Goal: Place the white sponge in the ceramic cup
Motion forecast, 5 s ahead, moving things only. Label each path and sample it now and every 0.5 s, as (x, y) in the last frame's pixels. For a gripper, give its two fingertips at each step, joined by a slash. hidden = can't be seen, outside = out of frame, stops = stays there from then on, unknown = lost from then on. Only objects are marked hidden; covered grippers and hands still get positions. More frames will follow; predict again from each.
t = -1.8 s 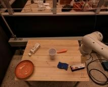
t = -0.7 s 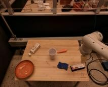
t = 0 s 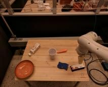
robot's right gripper: (81, 64)/(77, 51) (79, 64)/(75, 52) (76, 64)/(71, 52) (73, 64)/(69, 53) (71, 65)/(66, 53) (70, 65)/(65, 54) (69, 66)/(64, 54) (68, 67)/(62, 55) (67, 67)/(61, 55) (66, 68)/(61, 56) (66, 68)/(61, 56)

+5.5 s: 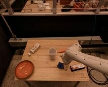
robot's right gripper: (66, 69)/(61, 57) (66, 70)/(61, 58) (66, 71)/(61, 59) (66, 70)/(62, 59) (67, 71)/(62, 60) (67, 71)/(62, 60) (67, 71)/(62, 60) (67, 71)/(63, 61) (67, 70)/(63, 62) (66, 67)/(65, 65) (66, 66)/(65, 65)

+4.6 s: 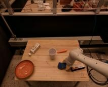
blue and white sponge: (63, 66) (63, 65) (63, 63) (63, 61) (63, 58) (62, 56) (61, 55) (59, 53) (57, 52) (56, 51) (55, 50)
robot's right gripper: (65, 67)/(65, 66) (66, 66)/(65, 65) (66, 64)/(66, 63) (66, 62)/(66, 61) (66, 59)/(66, 59) (65, 57)/(65, 56) (64, 56)/(64, 55) (62, 54)/(62, 53) (60, 53)/(60, 52) (59, 52)/(59, 51) (58, 51)/(58, 51)

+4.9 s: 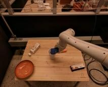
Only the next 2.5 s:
blue and white sponge: (55, 50) (55, 50) (54, 50) (53, 50) stops
robot's right gripper: (59, 51)/(58, 51) (58, 51)/(57, 51) (58, 51)/(57, 50) (57, 51)/(57, 50) stops

